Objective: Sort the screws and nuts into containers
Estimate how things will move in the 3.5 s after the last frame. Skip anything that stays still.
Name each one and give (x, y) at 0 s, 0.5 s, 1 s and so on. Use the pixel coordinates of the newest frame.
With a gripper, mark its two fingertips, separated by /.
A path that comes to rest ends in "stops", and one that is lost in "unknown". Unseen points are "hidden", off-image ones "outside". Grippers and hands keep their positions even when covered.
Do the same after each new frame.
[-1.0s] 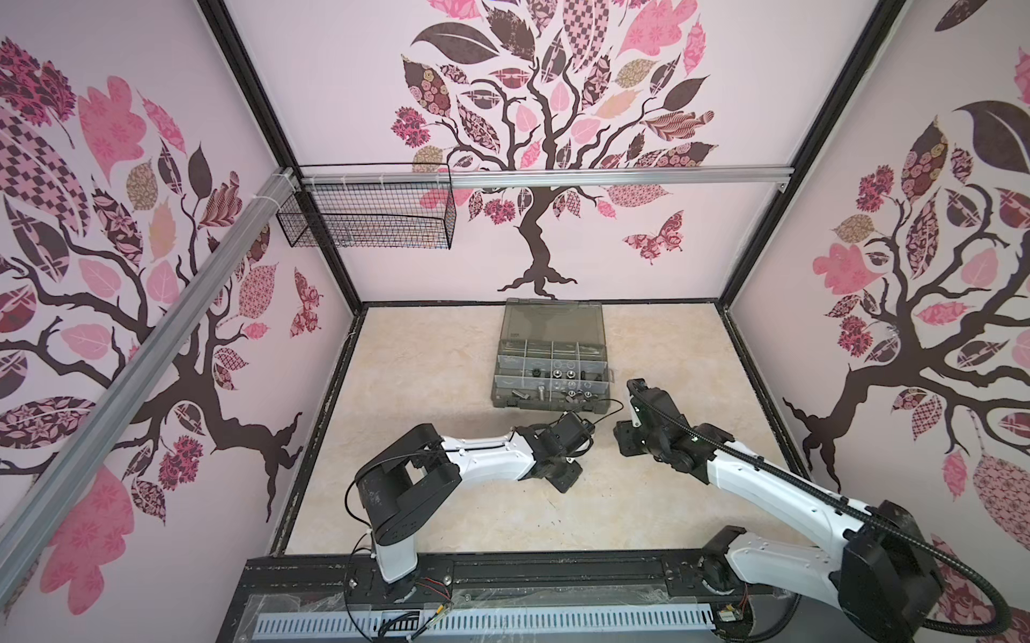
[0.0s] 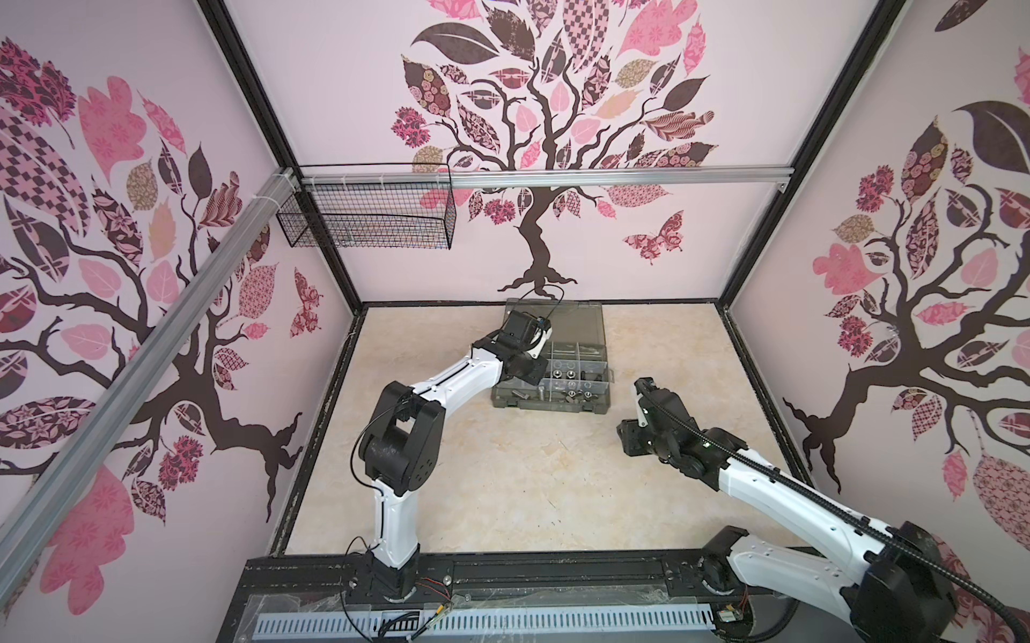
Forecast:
robot's left gripper: (533, 365)/(539, 367) (531, 358)/(538, 361) (517, 357)/(546, 369) (436, 346)/(475, 345) (373, 402)/(413, 391) (389, 386)/(427, 379) (397, 385)/(434, 380) (397, 385)/(434, 380)
robot's right gripper: (617, 430)/(635, 428) (618, 433)/(636, 431) (617, 434)/(636, 432) (626, 399)/(651, 398) (674, 389)/(716, 401) (680, 384)/(719, 397) (669, 381)/(708, 390) (668, 381)/(707, 390)

